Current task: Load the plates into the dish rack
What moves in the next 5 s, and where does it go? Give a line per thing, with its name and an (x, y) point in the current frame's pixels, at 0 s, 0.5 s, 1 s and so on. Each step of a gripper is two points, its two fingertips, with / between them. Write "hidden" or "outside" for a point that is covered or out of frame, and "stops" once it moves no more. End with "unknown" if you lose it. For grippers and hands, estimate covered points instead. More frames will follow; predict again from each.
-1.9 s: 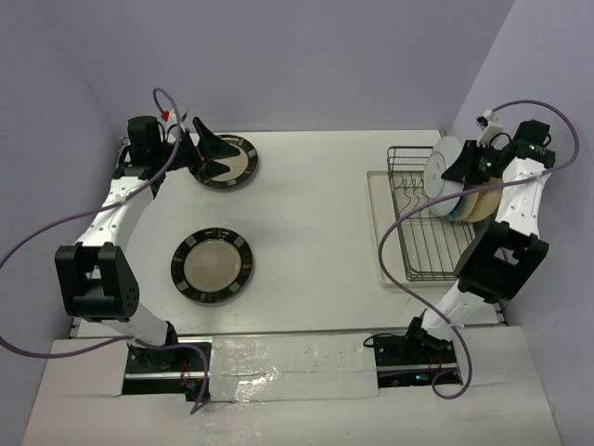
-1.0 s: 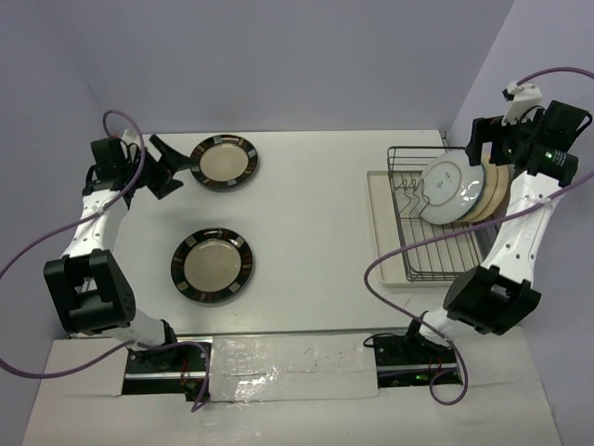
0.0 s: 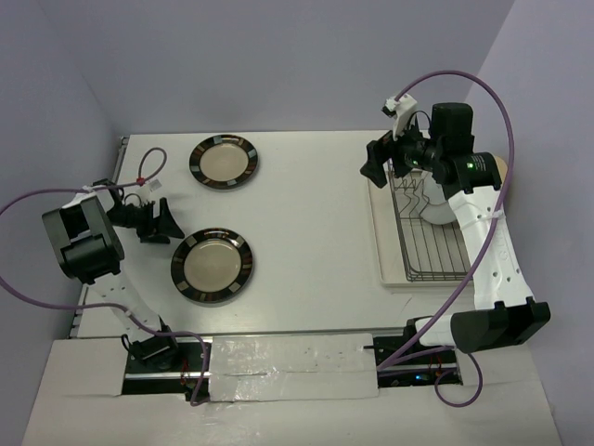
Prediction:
dark-rimmed beige plate: (212, 265) (219, 268) (229, 266) (244, 242) (257, 227) (266, 221) (276, 219) (321, 200) (392, 170) (432, 158) (444, 161)
robot's left gripper: (170, 241)/(184, 236) (192, 256)/(200, 250) (204, 259)/(204, 259) (212, 231)/(212, 231) (230, 219)/(230, 219) (240, 217)/(240, 217) (240, 221)/(245, 204) (192, 181)/(206, 166) (190, 178)/(213, 172) (196, 178)/(219, 176) (199, 180)/(222, 178)
robot's right gripper: (361, 170)/(386, 149) (360, 170)/(385, 150) (358, 171)/(383, 150) (340, 207)/(357, 174) (310, 268)/(303, 233) (289, 256)/(282, 237) (288, 238)/(288, 237) (317, 234)/(317, 233) (393, 172)/(394, 171) (445, 146)/(446, 146) (446, 156)/(447, 156)

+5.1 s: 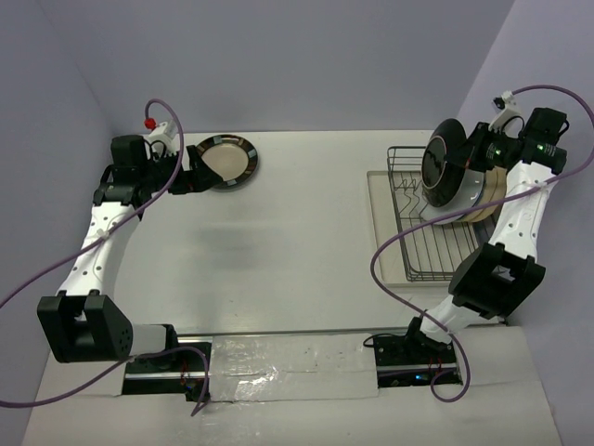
dark-rimmed beige plate: (444, 164) (441, 175) (440, 182) stops
dark-rimmed beige plate: (224, 162) (224, 162) (224, 162) (224, 162) (224, 162) (224, 162) (230, 158) (248, 174) (288, 204) (301, 209) (305, 213)
robot's left gripper: (200, 180)/(222, 178) (201, 183)/(223, 180) (198, 184)/(219, 179) (183, 204)/(198, 188) (187, 202)/(194, 184) (197, 174)/(200, 160) (213, 170)/(213, 170) (220, 185)/(220, 185) (265, 205)/(265, 205) (274, 209)/(274, 209) (275, 214)/(277, 206)
robot's right gripper: (447, 157)/(447, 157) (444, 168)/(445, 168) (440, 167)/(455, 172) (455, 148)/(490, 148) (429, 129)/(468, 119) (396, 140)/(433, 125) (391, 140)/(427, 122) (349, 194)/(368, 160) (319, 250)/(317, 214) (320, 241)/(316, 221) (320, 227)/(319, 225)

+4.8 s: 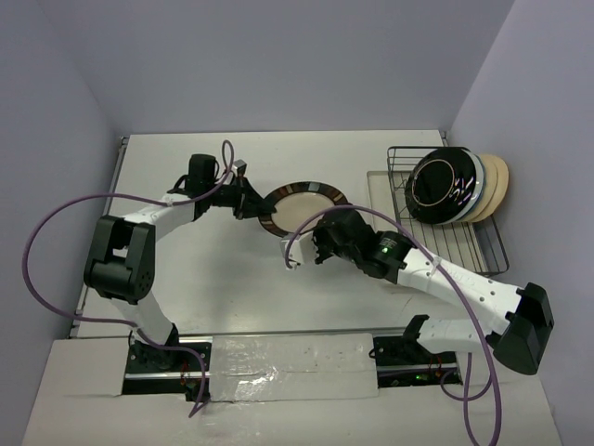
dark-rimmed beige plate: (303, 210) (307, 218) (362, 185) (417, 152) (432, 155) (432, 164) (432, 171) (431, 176) (432, 180) (433, 186) (434, 189)
robot's left gripper: (276, 210)/(276, 210) (254, 197)/(261, 175) (204, 161)/(216, 146) (219, 177)/(233, 167) (221, 179)/(234, 169) (222, 179)/(234, 169) (223, 179)/(235, 169) (223, 179)/(235, 169) (224, 181)/(236, 170) (221, 179)/(234, 169) (182, 178)/(203, 171)
robot's right gripper: (320, 226)/(319, 223) (323, 236)/(323, 232) (347, 195)/(350, 192) (416, 153)/(419, 153) (429, 162)/(432, 162) (431, 168)/(434, 168) (429, 174)/(432, 174) (426, 178)/(429, 178) (429, 177)/(438, 178) (437, 162)/(463, 162) (375, 145)/(407, 130)

